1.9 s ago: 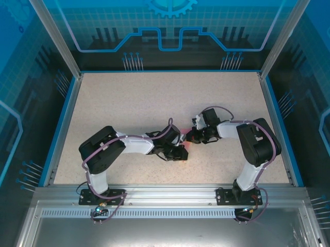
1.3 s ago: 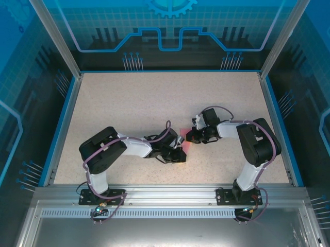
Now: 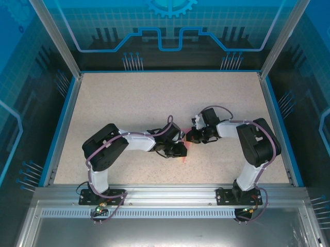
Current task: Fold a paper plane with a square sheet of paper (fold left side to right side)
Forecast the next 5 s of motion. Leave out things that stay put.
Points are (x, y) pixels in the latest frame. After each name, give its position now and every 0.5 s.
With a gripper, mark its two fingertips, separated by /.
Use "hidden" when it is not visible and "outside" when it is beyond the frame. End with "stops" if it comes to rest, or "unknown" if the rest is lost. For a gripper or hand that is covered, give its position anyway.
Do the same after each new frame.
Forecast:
pink paper plane: (185, 142) (187, 140) (187, 140) (187, 140) (187, 139) (188, 138) (188, 138) (188, 139) (188, 139) (184, 142) (179, 145)
robot's left gripper: (184, 156)/(186, 156) (185, 156)/(186, 156) (185, 156)/(186, 156) (185, 156)/(186, 156) (185, 155)/(187, 155) (186, 153)/(187, 153) (186, 153)/(187, 153) (175, 143)/(184, 143) (158, 144)/(170, 144) (150, 141)/(163, 141) (132, 141)/(146, 139)
robot's right gripper: (186, 140)/(186, 140) (189, 138)/(189, 138) (187, 147)/(187, 147) (186, 147)/(186, 147) (187, 146)/(187, 146) (190, 142)/(190, 142) (197, 131)/(198, 132) (194, 133)/(202, 133) (187, 143)/(194, 143) (187, 137)/(187, 137) (185, 149)/(185, 149)

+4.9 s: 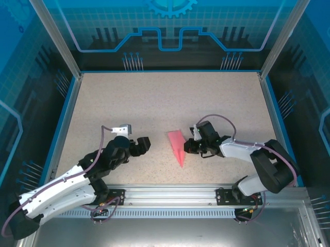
pink paper plane: (177, 146) (185, 143) (185, 143) (185, 143) (184, 143) (182, 125) (181, 115) stops
robot's left gripper: (133, 141)/(147, 139) (132, 143)/(147, 141) (132, 143)/(149, 141) (133, 143)/(150, 141) (133, 143)/(150, 141) (135, 144)/(151, 143) (136, 145)/(152, 145) (136, 145)/(152, 144) (123, 137)/(139, 133) (111, 124)/(130, 121) (109, 118)/(128, 118)
robot's right gripper: (184, 148)/(184, 148) (190, 146)/(193, 146) (189, 143)/(197, 142) (181, 152)/(190, 150) (185, 153)/(188, 152) (182, 128)/(183, 128) (182, 123)/(182, 123) (181, 124)/(183, 124) (182, 120)/(189, 119) (214, 119)/(233, 120) (223, 128)/(241, 129)

